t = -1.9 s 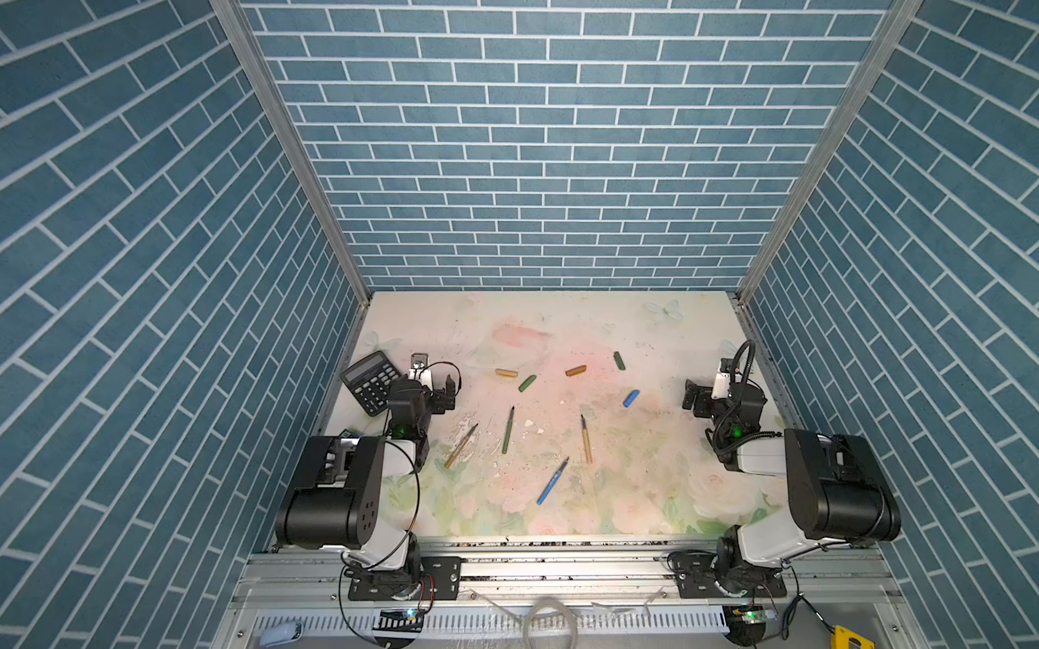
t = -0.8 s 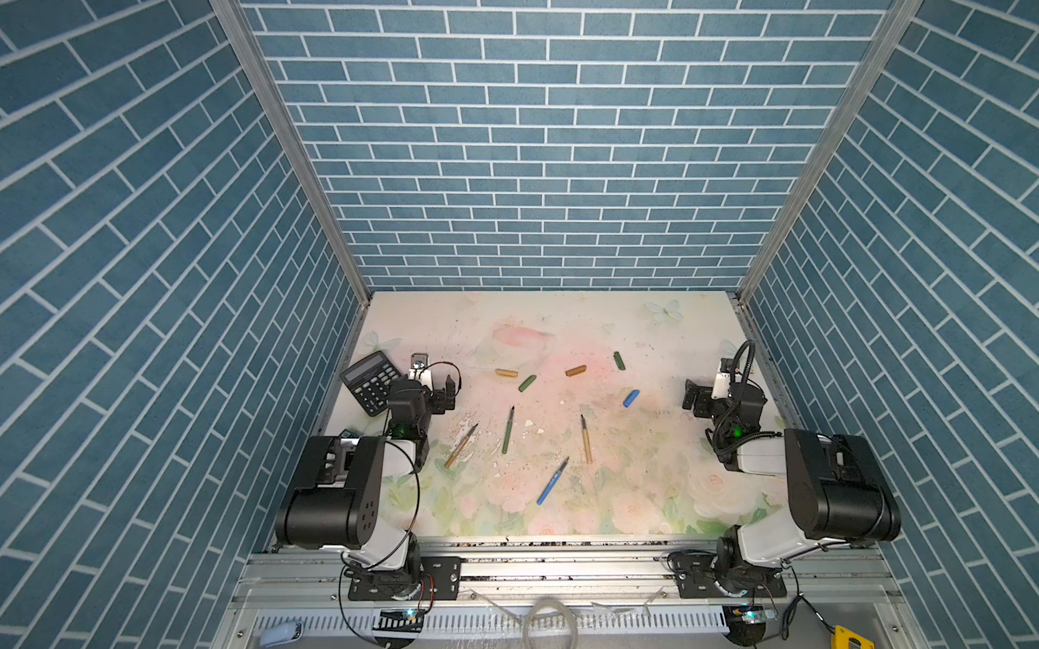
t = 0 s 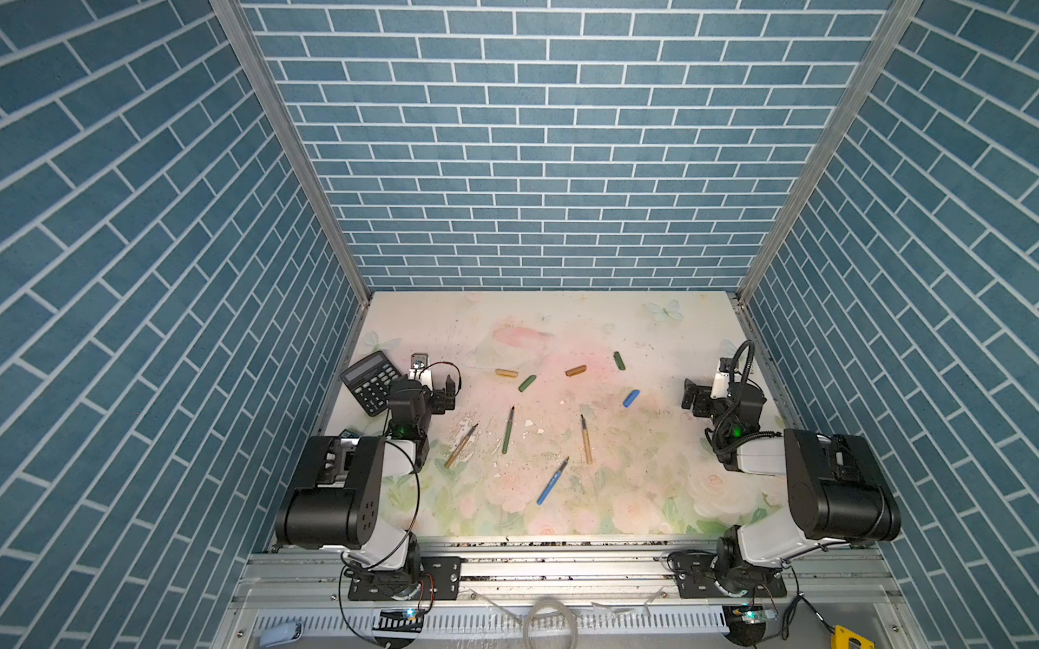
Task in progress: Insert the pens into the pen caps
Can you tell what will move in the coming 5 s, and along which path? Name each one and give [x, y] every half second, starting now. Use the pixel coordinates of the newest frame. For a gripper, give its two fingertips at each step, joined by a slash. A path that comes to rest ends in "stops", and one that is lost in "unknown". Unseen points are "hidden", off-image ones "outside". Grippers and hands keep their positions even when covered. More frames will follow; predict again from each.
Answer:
robot's left gripper: [409, 376]/[449, 378] [381, 324]/[428, 320] [385, 337]/[425, 322] [449, 370]/[477, 368] [491, 412]/[512, 416] [541, 459]/[558, 471] [541, 483]/[554, 493] [544, 488]/[549, 491] [545, 480]/[548, 482] [548, 467]/[552, 470] [562, 434]/[566, 437]
robot's right gripper: [687, 381]/[726, 385] [706, 334]/[748, 344] [702, 345]/[714, 353] [677, 380]/[684, 382] [662, 385]/[670, 388] [660, 391]/[668, 393] stops

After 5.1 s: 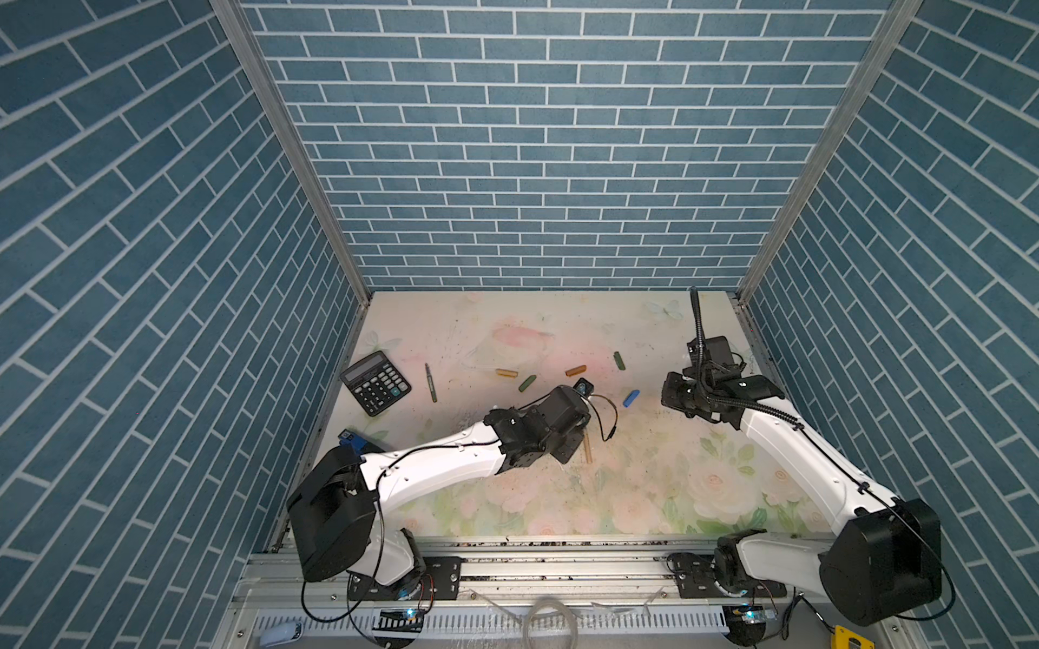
blue pen: hidden [578, 376] [579, 375] [580, 375] [580, 373] [581, 370] [581, 368] [572, 362] [559, 354] stops
robot's left gripper: [567, 426]/[571, 429] [569, 387]/[573, 390] [578, 388]/[581, 391] [578, 384]/[582, 386] [577, 383]/[581, 385] [575, 381]/[587, 387] [580, 382]/[585, 384] [575, 379]/[578, 381] [560, 367]/[564, 368] stops
robot's right gripper: [663, 394]/[668, 395] [657, 376]/[665, 379] [606, 356]/[617, 356] [580, 361]/[589, 360] [578, 358]/[580, 358] [580, 356]/[582, 356] [580, 356]/[582, 356] [583, 354]/[591, 355] [639, 365]/[644, 367] [632, 386]/[642, 390] [631, 389]/[642, 394]

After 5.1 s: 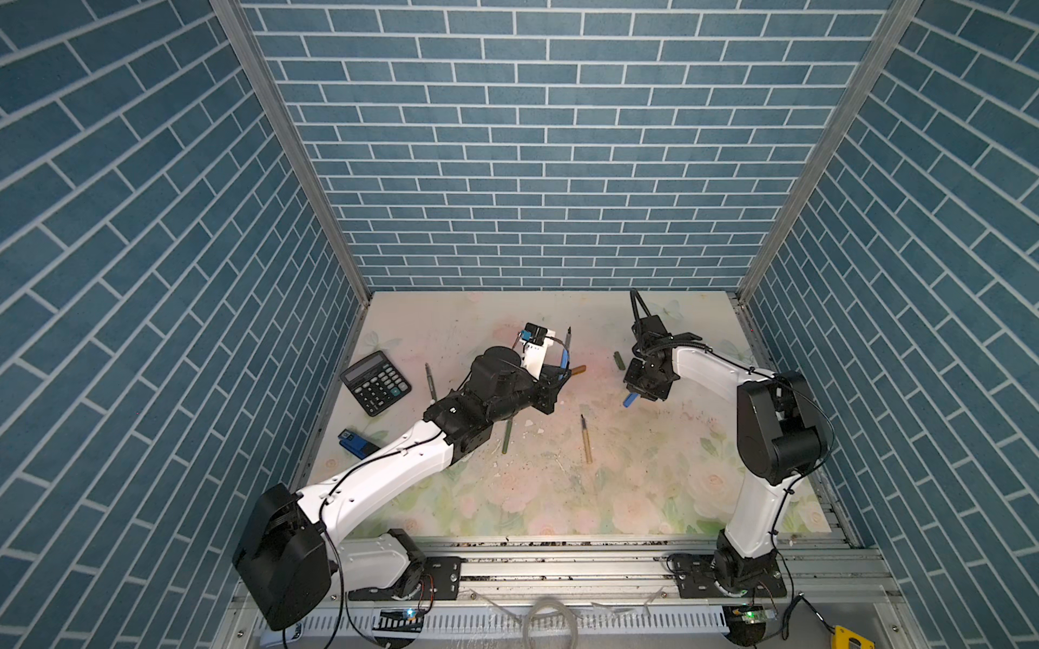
blue pen cap: [632, 398] [631, 398] [630, 398] [630, 399] [630, 399] [630, 399] [630, 399] [632, 397] hidden hidden [600, 320]
robot's right gripper: [631, 390]/[641, 394] [628, 389]/[637, 393] [629, 391]/[636, 395] [629, 391]/[636, 394] [631, 393]/[640, 397] [632, 392]/[641, 395] [630, 394]/[637, 397] [630, 393]/[636, 395] [632, 383]/[637, 385] [616, 339]/[620, 339] [592, 307]/[597, 307]

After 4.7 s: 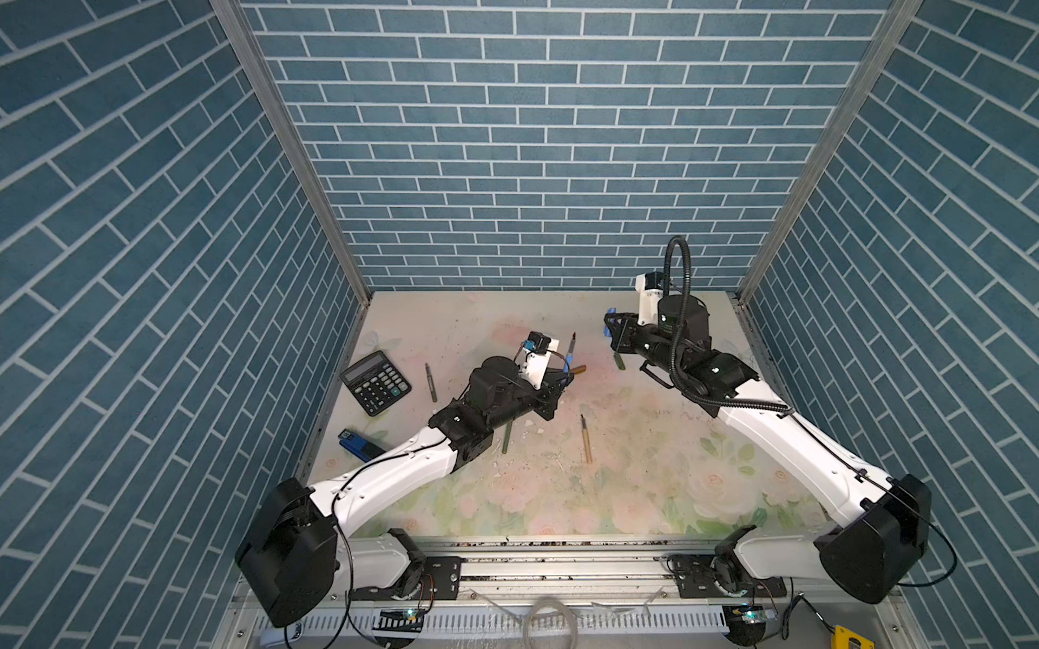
blue pen cap: [609, 323] [592, 317] [582, 315] [584, 320] [586, 320] [590, 317] [588, 313] [581, 319] stops
robot's right gripper: [607, 317]/[611, 317] [585, 305]/[590, 305] [579, 311]/[583, 310] [579, 316]/[583, 315] [580, 317]/[584, 316] [588, 311]/[592, 310] [585, 307]/[589, 307] [579, 312]/[583, 311] [578, 322]/[582, 322] [582, 310]/[586, 309] [578, 313]/[582, 312]

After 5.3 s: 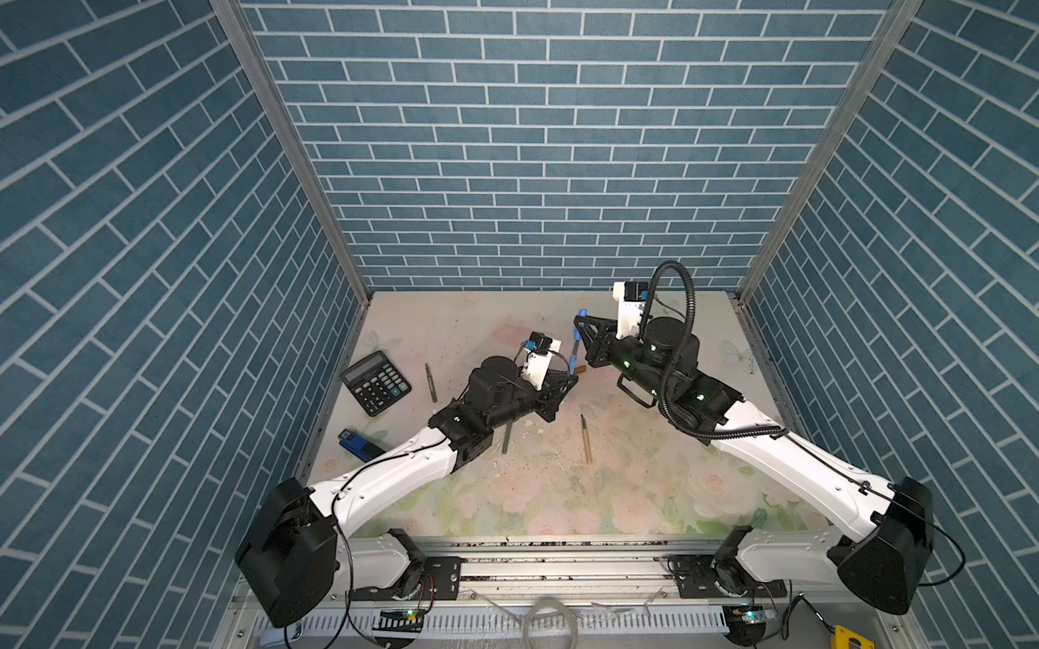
blue pen: [571, 362] [570, 360] [563, 355] [561, 348] [565, 344] [566, 348] [567, 352] [567, 344] [569, 337] [557, 333] [542, 329]
blue pen cap: [580, 325] [576, 331] [567, 328] [564, 322] [569, 319] [570, 326] [571, 333] [571, 327] [574, 322] [560, 314] [542, 304]
robot's left gripper: [574, 376]/[577, 379] [572, 377]/[575, 379] [567, 373]/[571, 375] [563, 357]/[566, 359] [568, 353]/[571, 356] [570, 360]/[573, 363] [569, 361]/[572, 364] [567, 353]/[571, 355] [570, 345]/[573, 347] [569, 344]/[572, 346] [542, 330]/[545, 332]
robot's right gripper: [576, 319]/[580, 318] [572, 326]/[576, 326] [565, 333]/[569, 332] [558, 349]/[575, 346] [588, 327]/[605, 324] [567, 318]/[580, 315] [569, 317]/[573, 316] [568, 314]/[572, 313] [573, 309]/[576, 308] [572, 307]/[576, 306] [554, 328]/[568, 323]

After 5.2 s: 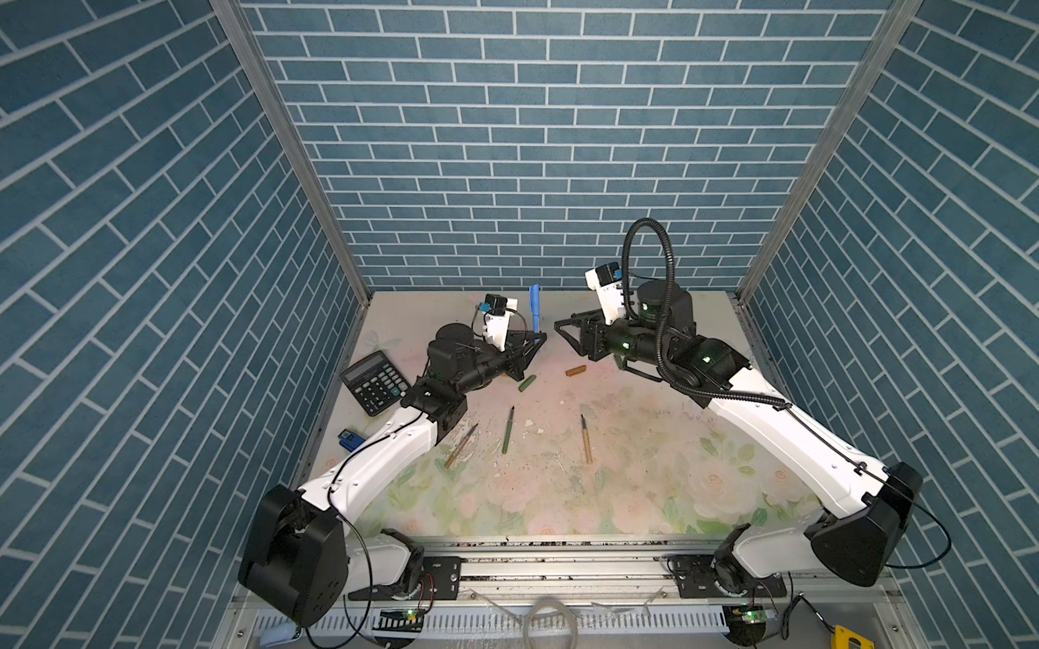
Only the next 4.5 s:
blue pen: [536, 328] [536, 327] [536, 326] [536, 325] [605, 305] [646, 350] [654, 372] [653, 371] [645, 371] [643, 372]
blue pen cap: [534, 300] [534, 299] [534, 299] [536, 297] [609, 279] hidden hidden hidden [644, 359] [644, 359]
robot's left gripper: [543, 335]/[546, 336] [543, 334]/[546, 335] [543, 333]/[546, 335] [543, 333]/[547, 335] [512, 323]/[543, 335] [493, 332]/[528, 335] [495, 334]/[531, 336] [495, 333]/[530, 335] [495, 333]/[531, 336] [488, 354]/[515, 352]
robot's right gripper: [556, 325]/[571, 319] [536, 323]/[548, 318] [532, 326]/[536, 324] [530, 322]/[532, 321] [584, 288]/[587, 288] [648, 366]/[651, 367] [652, 376]/[656, 377] [648, 377]/[658, 377] [650, 378]/[662, 379] [643, 351]/[654, 352]

